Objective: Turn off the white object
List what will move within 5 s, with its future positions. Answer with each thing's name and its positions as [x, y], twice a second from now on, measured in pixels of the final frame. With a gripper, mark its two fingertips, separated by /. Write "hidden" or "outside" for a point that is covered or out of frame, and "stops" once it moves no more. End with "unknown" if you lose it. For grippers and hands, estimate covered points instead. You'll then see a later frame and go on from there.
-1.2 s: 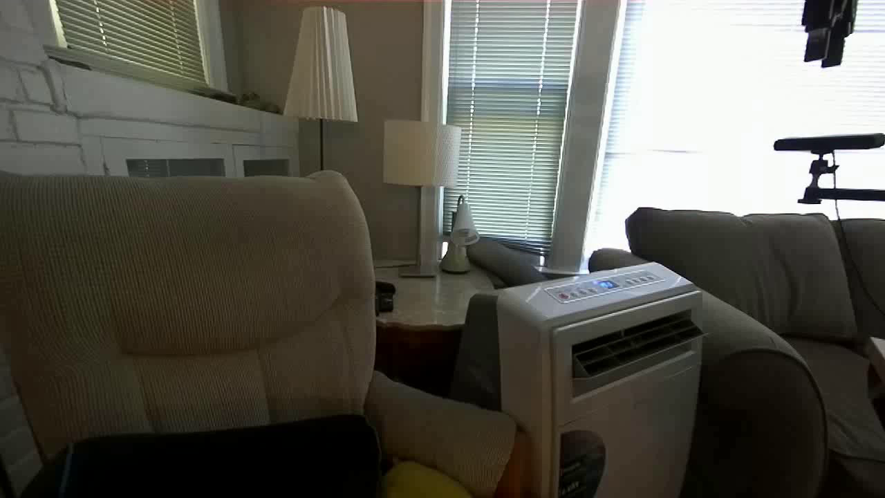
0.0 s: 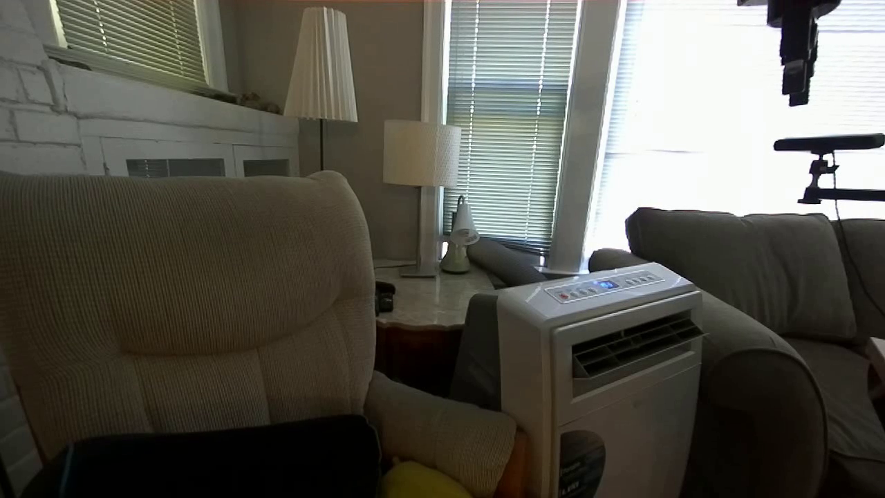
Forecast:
gripper: [799, 104]/[792, 95] [734, 148]/[732, 140] [691, 179]/[696, 175] [653, 205]/[658, 207] [641, 219]/[645, 224] [642, 222]/[645, 228] [633, 239]/[635, 248] [611, 262]/[612, 269] [589, 273]/[589, 273] [578, 276]/[578, 276] [575, 284]/[575, 284]

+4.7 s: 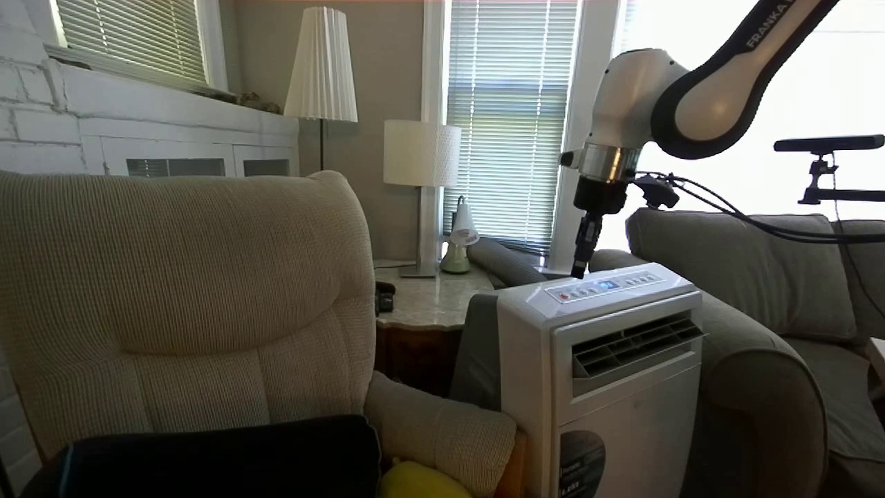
gripper: [576, 277]/[576, 277] [575, 287]/[575, 287] [575, 290]/[575, 290] [573, 292]/[573, 292] [568, 292]/[568, 292] [569, 295]/[569, 295] [569, 296]/[569, 296] [566, 294]/[566, 294] [563, 259]/[562, 266] [595, 222]/[592, 234] [602, 214]/[597, 227]

